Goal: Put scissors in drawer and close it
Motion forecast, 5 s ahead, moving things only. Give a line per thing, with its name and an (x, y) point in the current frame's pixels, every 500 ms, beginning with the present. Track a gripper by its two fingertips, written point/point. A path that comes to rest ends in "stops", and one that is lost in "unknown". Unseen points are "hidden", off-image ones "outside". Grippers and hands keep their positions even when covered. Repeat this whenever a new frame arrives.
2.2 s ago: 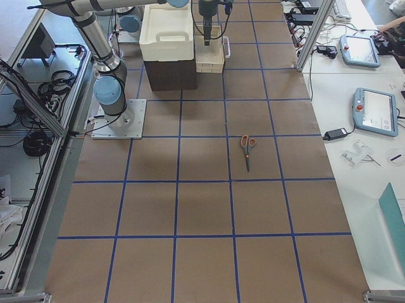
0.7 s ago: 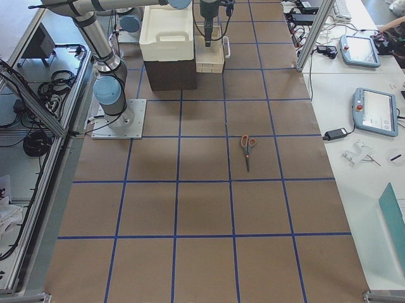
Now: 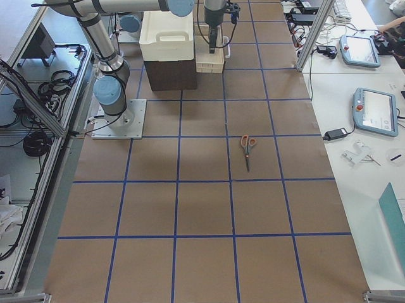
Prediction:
robot's left gripper: outside outside outside outside (227, 8)/(231, 16) (233, 30)/(239, 38) (236, 31)/(241, 40) (227, 4)/(230, 12) outside outside outside
robot's right gripper: (212, 39)/(212, 52) (217, 51)/(222, 65) (228, 74)/(239, 87) (233, 97)/(249, 107) (236, 122)/(254, 128) (239, 139)/(257, 142) (241, 146)/(259, 146) (240, 149)/(257, 149) (240, 150)/(255, 150) (245, 152)/(252, 152) (248, 147)/(255, 147)

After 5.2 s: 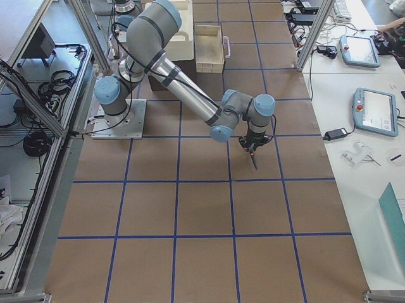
orange-handled scissors: (251, 150) (243, 112) (234, 74) (227, 54) (220, 51) (213, 48) (210, 48) stops
robot's left gripper: outside outside outside outside outside outside outside outside outside (226, 5)/(229, 12) (235, 26)/(240, 35)
robot's right gripper: (250, 141)/(257, 140) (247, 106)/(254, 105) (233, 69)/(240, 69) (220, 50)/(226, 50) (211, 44)/(217, 44) (206, 42)/(212, 42) (206, 44)/(212, 44) (204, 38)/(218, 38) (215, 34)/(229, 39) (221, 35)/(230, 45) (220, 39)/(226, 50)

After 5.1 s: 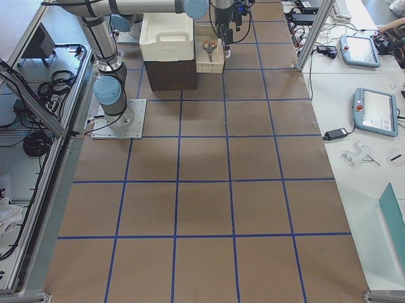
wooden drawer with white handle: (210, 49) (210, 49) (210, 49) (210, 49) (208, 49) (207, 49) (204, 49) (198, 49) (192, 49) (187, 49) (185, 49)
robot's left gripper: (236, 28)/(240, 37) (239, 41)/(245, 50) (239, 48)/(244, 58) (235, 54)/(238, 64) (230, 54)/(232, 64) (228, 51)/(229, 61) (222, 49)/(223, 59) (213, 48)/(214, 58) (208, 48)/(208, 59) stops
robot's right gripper: (220, 39)/(225, 51) (218, 36)/(222, 49) (213, 35)/(215, 49) (213, 35)/(210, 48) stops

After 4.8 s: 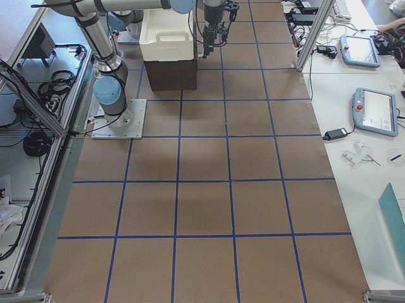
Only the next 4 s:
robot's left gripper: (204, 48)/(205, 58) (211, 44)/(212, 54) (216, 25)/(217, 35) (213, 4)/(214, 13) outside/(214, 2) outside outside stops

